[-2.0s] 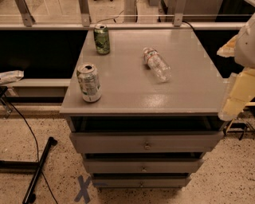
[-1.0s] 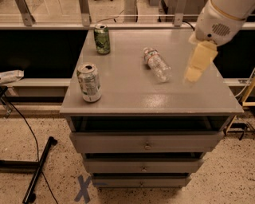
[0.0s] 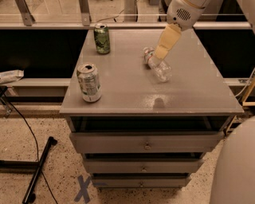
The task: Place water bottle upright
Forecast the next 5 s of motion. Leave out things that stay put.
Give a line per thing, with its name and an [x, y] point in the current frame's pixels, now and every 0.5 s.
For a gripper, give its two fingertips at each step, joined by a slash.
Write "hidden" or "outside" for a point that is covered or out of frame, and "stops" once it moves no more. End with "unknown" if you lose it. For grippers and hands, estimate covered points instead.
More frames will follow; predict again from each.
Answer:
clear plastic water bottle: [157, 65] [157, 65] [157, 65] [157, 65] [157, 65] [156, 65] [155, 65] [151, 60] [148, 49] [160, 31] [167, 26]
robot gripper with yellow fingers: [155, 64]/[166, 32] [148, 61]/[165, 32] [139, 58]/[167, 34] [138, 60]/[170, 39] [137, 63]/[171, 45] [136, 67]/[165, 51] [137, 69]/[154, 55] [133, 63]/[146, 51] [130, 51]/[140, 41] [140, 29]/[144, 16] [148, 21]/[151, 8]

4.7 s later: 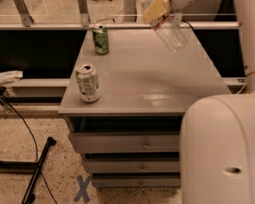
clear plastic water bottle: [164, 25] [169, 26] [173, 28] [173, 31] [166, 35] [167, 35] [165, 41] [161, 48] [159, 54] [159, 57] [160, 61]
robot gripper with yellow fingers: [143, 22]/[145, 8] [150, 21]/[153, 9] [157, 19]/[161, 10] [161, 19]/[166, 12] [158, 21]/[167, 13] [157, 23]/[167, 15] [154, 30]/[164, 21] [151, 39]/[161, 28] [149, 45]/[159, 35] [147, 54]/[161, 36] [146, 63]/[163, 37]

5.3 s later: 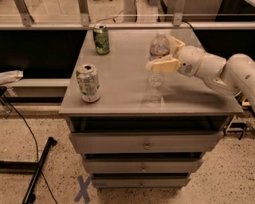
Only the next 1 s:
robot gripper with yellow fingers: [147, 67]/[167, 36] [159, 60]/[179, 30] [183, 54]/[206, 24]

